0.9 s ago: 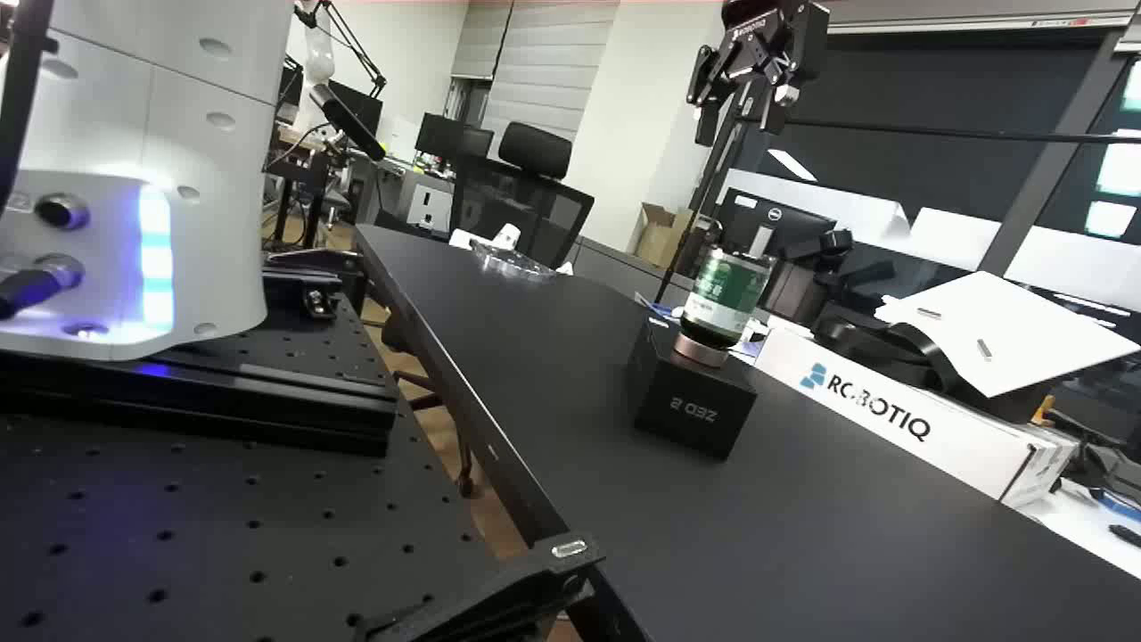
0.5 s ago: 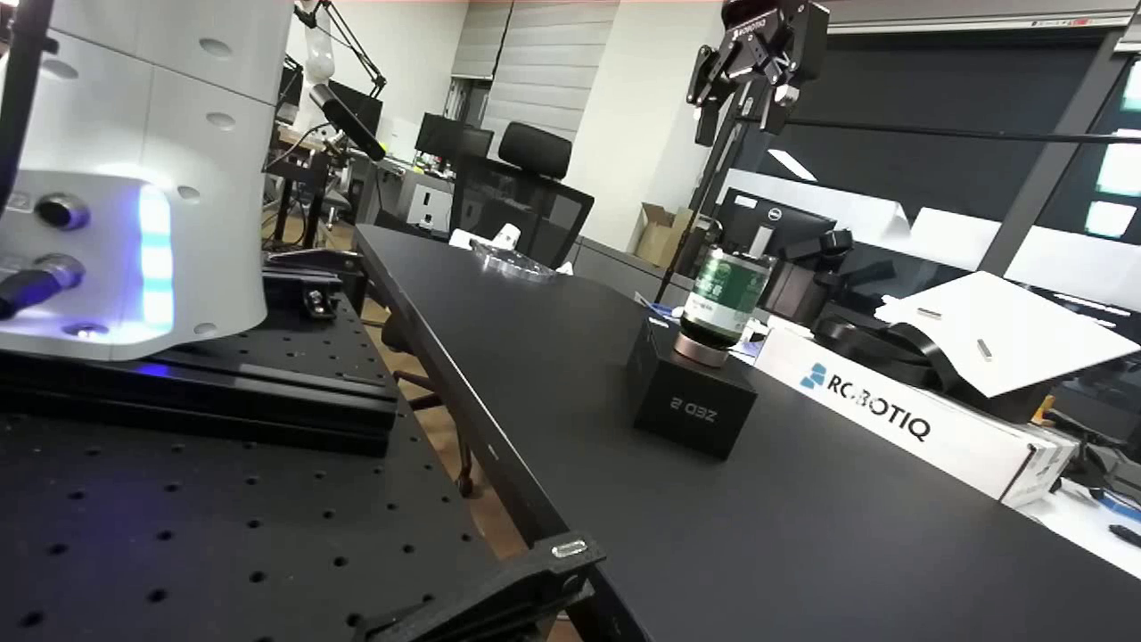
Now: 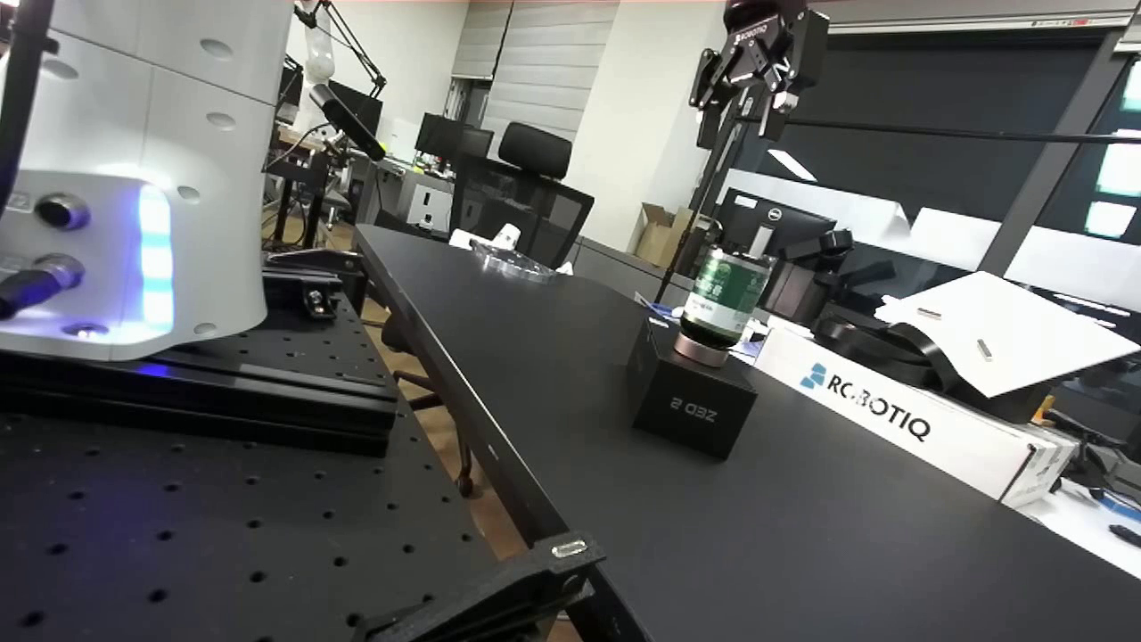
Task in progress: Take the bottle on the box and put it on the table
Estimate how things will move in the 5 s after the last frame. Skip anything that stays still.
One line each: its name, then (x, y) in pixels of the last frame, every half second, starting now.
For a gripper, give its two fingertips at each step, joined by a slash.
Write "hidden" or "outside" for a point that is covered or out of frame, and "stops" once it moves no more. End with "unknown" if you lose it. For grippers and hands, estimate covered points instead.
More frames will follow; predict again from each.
green-labeled bottle: (722, 305) (722, 305) (722, 305) (722, 305) (722, 305) (723, 305) (724, 307) (737, 271) (718, 217) (649, 167) (570, 149)
gripper: (769, 141)/(710, 148) (756, 192)/(708, 190) (756, 226)/(713, 222) (769, 244)/(728, 238) (767, 263)/(728, 254) (753, 282)/(716, 271) (740, 292)/(711, 282) (752, 272)/(726, 263) (745, 205)/(717, 200) (666, 149)/(638, 145) (579, 134)/(550, 127)

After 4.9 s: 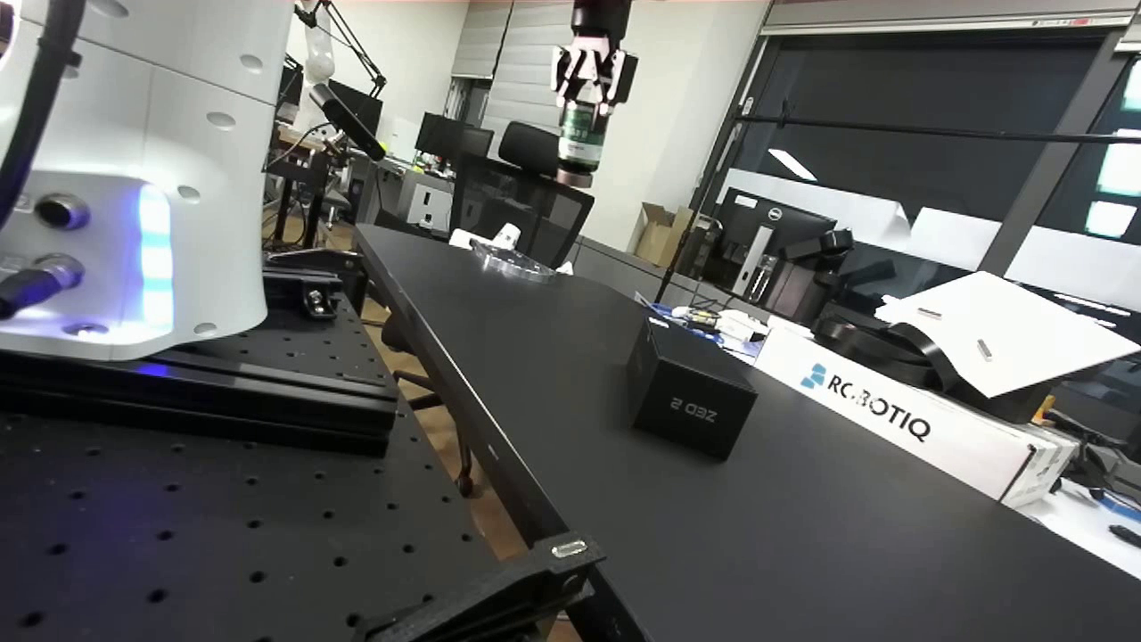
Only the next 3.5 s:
green-labeled bottle: (581, 143) (540, 168) (530, 203) (529, 240) (525, 270) (532, 276) stops
gripper: (599, 133)/(570, 126) (551, 156)/(521, 147) (541, 200)/(511, 189) (547, 237)/(516, 224) (545, 265)/(514, 252) (554, 269)/(518, 255) (585, 247)/(541, 230) unknown

